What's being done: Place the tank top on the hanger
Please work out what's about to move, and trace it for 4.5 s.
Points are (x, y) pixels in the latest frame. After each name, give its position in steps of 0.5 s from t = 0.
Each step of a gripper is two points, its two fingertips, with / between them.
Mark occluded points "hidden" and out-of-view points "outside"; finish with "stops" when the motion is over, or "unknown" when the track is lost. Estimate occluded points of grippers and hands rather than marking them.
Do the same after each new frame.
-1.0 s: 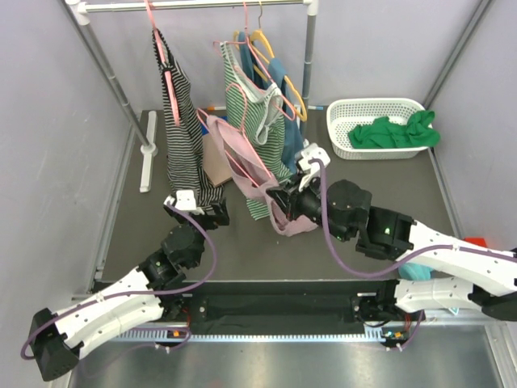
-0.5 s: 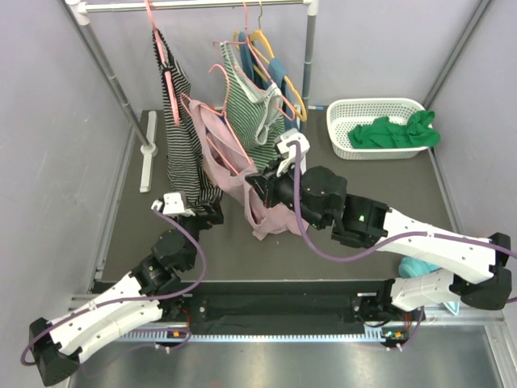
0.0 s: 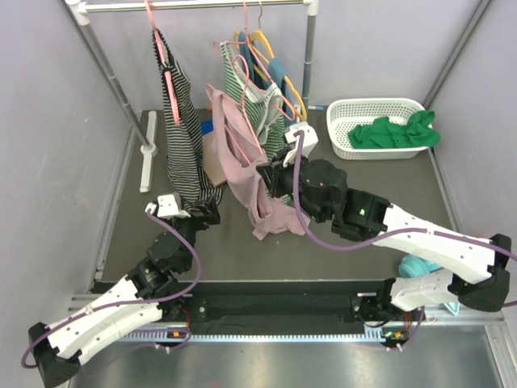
pink tank top: (251, 166) (243, 140) (234, 130) (230, 131) (228, 131) (233, 133) stops
pink hanger: (239, 125) (228, 83) (215, 67) (212, 68) (210, 69) (213, 75) stops
robot's right gripper: (260, 165)/(261, 164) (251, 122)/(252, 122) (218, 103)/(219, 103) (226, 89)/(227, 89) (218, 103)/(224, 102) (207, 103)/(237, 94) (201, 141)/(230, 117) (239, 199)/(263, 173) (321, 192)/(350, 187) (353, 191)/(381, 195)

